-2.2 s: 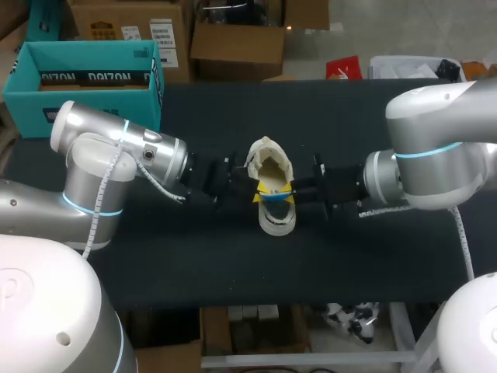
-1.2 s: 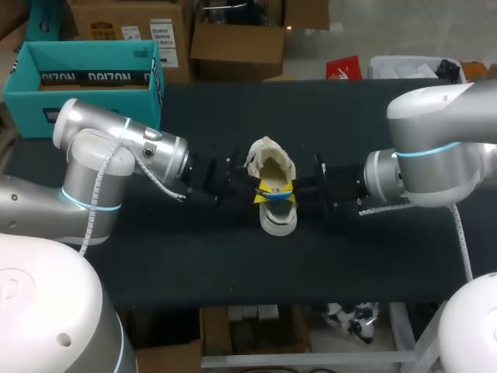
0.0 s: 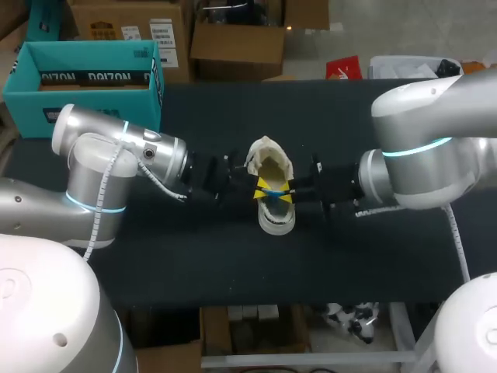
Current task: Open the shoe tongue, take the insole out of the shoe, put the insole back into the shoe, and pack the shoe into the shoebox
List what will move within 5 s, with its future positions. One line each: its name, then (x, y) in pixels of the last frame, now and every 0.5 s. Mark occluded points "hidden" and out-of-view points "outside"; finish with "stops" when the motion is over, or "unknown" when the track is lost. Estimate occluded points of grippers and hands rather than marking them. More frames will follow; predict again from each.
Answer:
robot's left gripper: (264, 188) (263, 187) (249, 180) (233, 178) (218, 172) (205, 172) (202, 178) (203, 178) (206, 180) (215, 191) (219, 186)
robot's right gripper: (286, 195) (288, 195) (290, 202) (290, 206) (279, 199) (272, 202) (272, 215) (274, 206) (289, 195) (309, 185) (325, 173)

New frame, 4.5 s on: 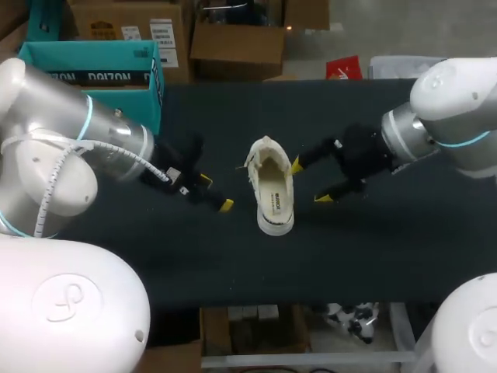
cream and black sneaker: (272, 186) (272, 186) (272, 186) (272, 186) (272, 186) (272, 186) (272, 186) (272, 182) (256, 146) (213, 106) (160, 76)
blue and cream insole: (272, 186) (272, 186) (272, 186) (272, 186) (272, 186) (272, 186) (272, 186) (272, 182) (256, 148) (214, 109) (160, 80)
robot's left gripper: (215, 191) (219, 186) (235, 189) (250, 186) (254, 178) (264, 176) (259, 175) (257, 172) (246, 138) (188, 63) (118, 6)
robot's right gripper: (309, 185) (325, 173) (342, 176) (363, 175) (376, 179) (388, 190) (392, 191) stops

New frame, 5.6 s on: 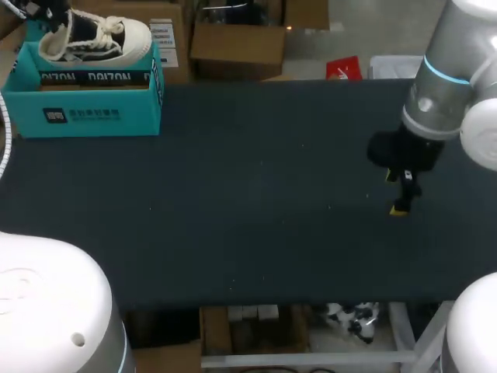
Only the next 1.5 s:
cream and black sneaker: (96, 40) (94, 58) (93, 76) (92, 87)
robot's left gripper: (77, 17) (67, 44) (70, 64) (74, 67)

